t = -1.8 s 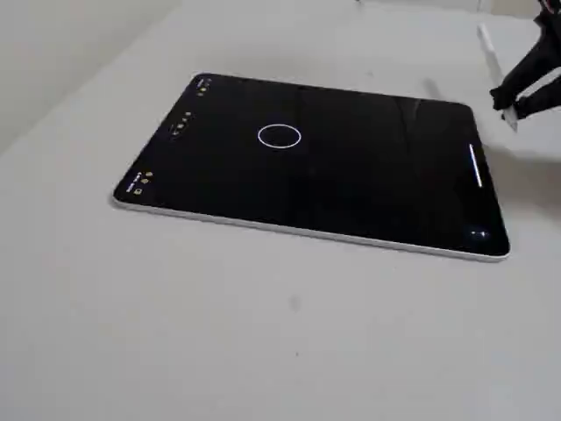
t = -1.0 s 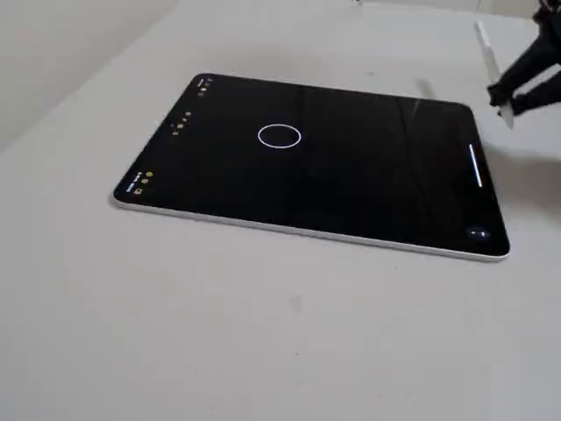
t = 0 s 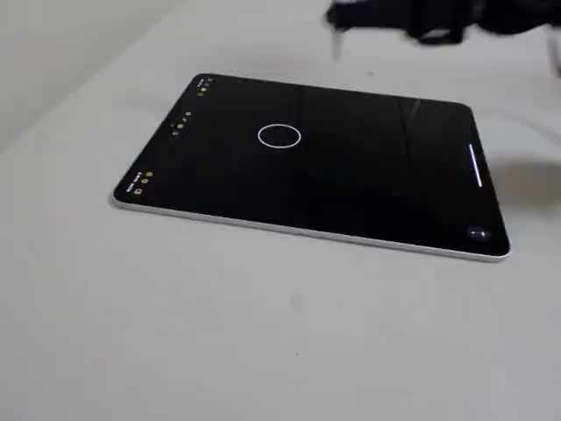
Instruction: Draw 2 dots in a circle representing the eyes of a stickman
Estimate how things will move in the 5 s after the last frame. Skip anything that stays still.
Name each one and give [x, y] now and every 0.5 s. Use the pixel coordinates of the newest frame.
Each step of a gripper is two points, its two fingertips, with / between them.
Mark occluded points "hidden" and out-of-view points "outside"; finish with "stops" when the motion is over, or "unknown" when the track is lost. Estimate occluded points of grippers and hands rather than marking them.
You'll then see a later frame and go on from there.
white stylus: [335, 2] [292, 32] [257, 60] [257, 61] [259, 64] [260, 68] [261, 70] [262, 69] [259, 48] [258, 39] [258, 51]
black robot gripper: [330, 15]/[333, 22] [292, 50]/[292, 59] [259, 82]/[259, 93] [261, 84]/[260, 95] [263, 88]/[262, 99] [265, 92]/[263, 104] [265, 96]/[263, 108] [264, 94]/[262, 106] [260, 70]/[258, 82] [259, 60]/[257, 71] [264, 76]/[262, 86]

